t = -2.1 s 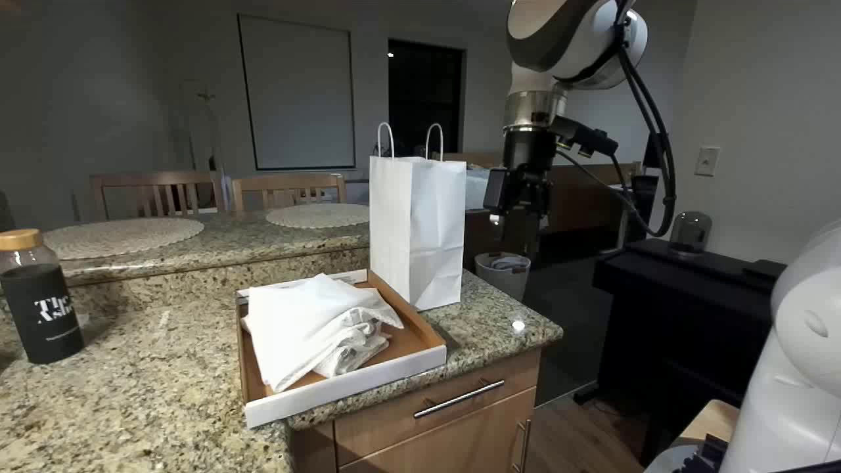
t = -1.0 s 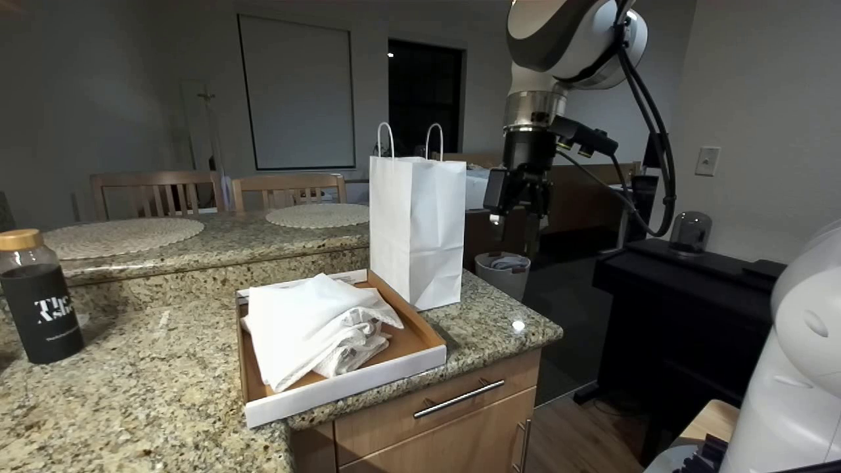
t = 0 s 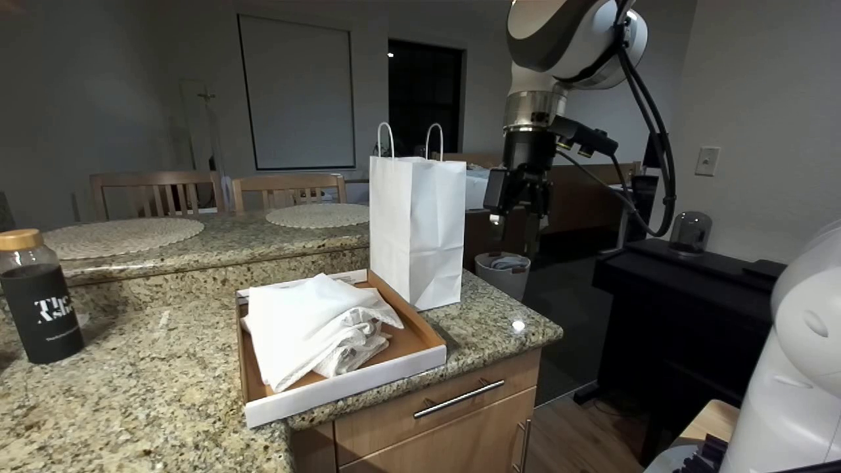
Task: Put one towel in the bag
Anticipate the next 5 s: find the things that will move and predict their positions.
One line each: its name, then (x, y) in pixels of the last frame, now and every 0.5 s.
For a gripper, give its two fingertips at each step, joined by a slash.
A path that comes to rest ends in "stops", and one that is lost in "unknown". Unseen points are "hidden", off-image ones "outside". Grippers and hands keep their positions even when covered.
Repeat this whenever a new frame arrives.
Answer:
gripper: (531, 241)/(500, 241) (531, 241)/(500, 241) (531, 241)/(500, 241) (531, 241)/(500, 241) (531, 241)/(500, 241) (531, 241)/(500, 241) (498, 250)/(462, 249) (385, 264)/(329, 259) (364, 273)/(301, 271) (310, 240)/(242, 238) (295, 234)/(238, 222)

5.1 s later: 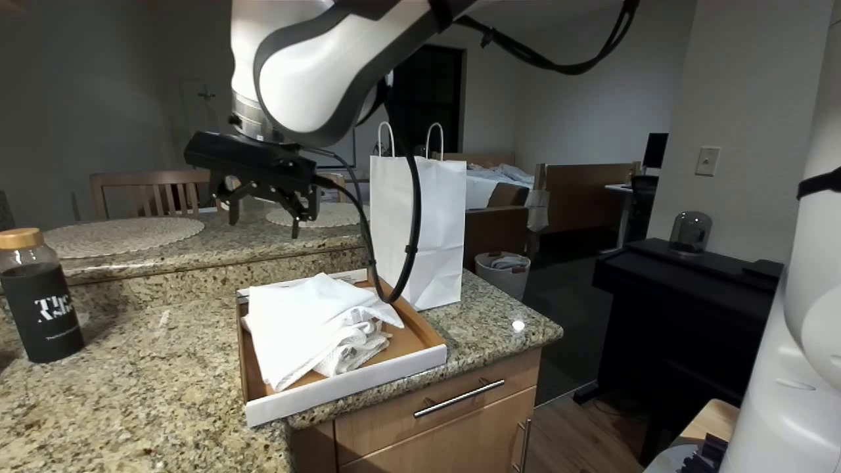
gripper: (293, 235)/(237, 222) (279, 289)/(231, 279) (310, 304)/(268, 301) (314, 311)/(270, 313) (311, 313)/(267, 315) (306, 316)/(265, 316) (311, 326)/(282, 327) (303, 330)/(295, 330) (286, 328)/(281, 328) (260, 282)/(256, 280) (263, 268)/(259, 266)

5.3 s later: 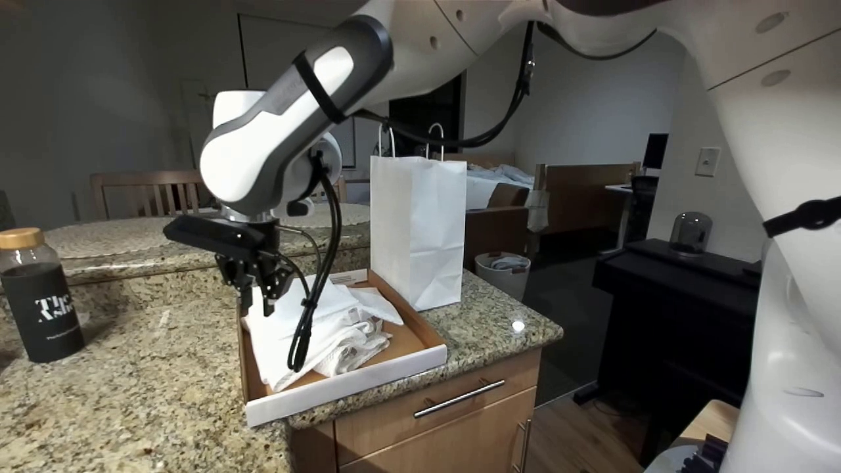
white paper towel: (307, 302) (307, 302) (307, 302) (308, 303) (309, 303) (312, 301) (318, 300) (323, 296) stops
gripper: (268, 312)/(249, 306) (300, 312)/(260, 309) (301, 323)/(258, 325) (306, 325)/(265, 331) (310, 325)/(270, 333) (296, 323)/(256, 330) (313, 327)/(276, 336) (332, 302)/(298, 312) (340, 301)/(320, 309) (342, 299)/(321, 307) (356, 294)/(324, 309)

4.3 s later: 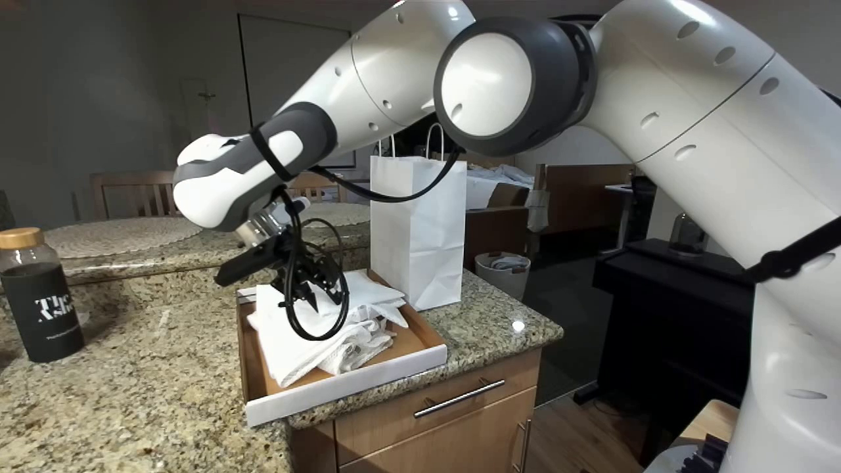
white paper towel: (326, 293) (327, 294) (326, 297) (323, 300) (316, 300) (308, 296) (296, 279) (288, 251) (287, 208) (284, 126) (287, 60)
gripper: (340, 301)/(323, 307) (351, 293)/(320, 307) (362, 304)/(330, 319) (350, 311)/(332, 318) (328, 316)/(325, 316) (295, 305)/(293, 304) (273, 282)/(271, 281) (265, 242)/(264, 240) (258, 202)/(256, 200) (257, 115)/(254, 114) (260, 38)/(257, 36)

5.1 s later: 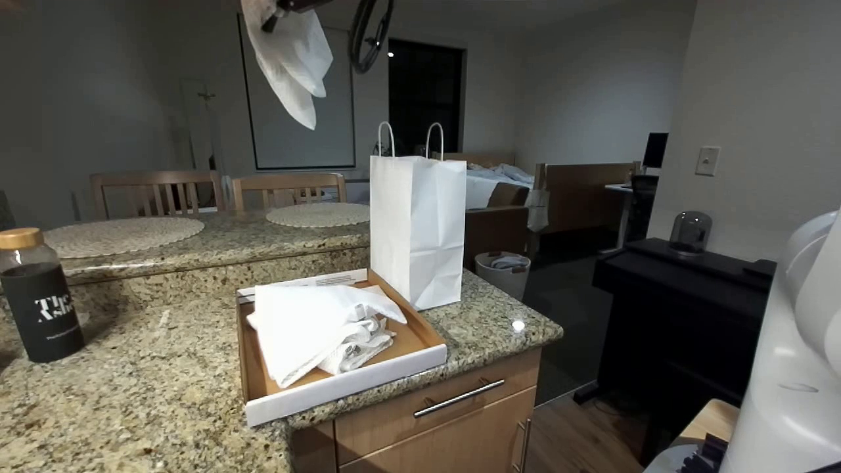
white paper towel: (288, 53) (371, 30) (388, 67) (400, 107) (407, 136) (407, 154) hidden hidden hidden hidden hidden
gripper: (266, 31)/(262, 28) outside (419, 40)/(416, 39) (414, 88)/(412, 87) (404, 121)/(402, 120) (416, 136)/(414, 136) (424, 129)/(408, 122) (429, 103)/(397, 87) (413, 63)/(374, 44) (361, 35)/(313, 9) (322, 67)/(267, 52)

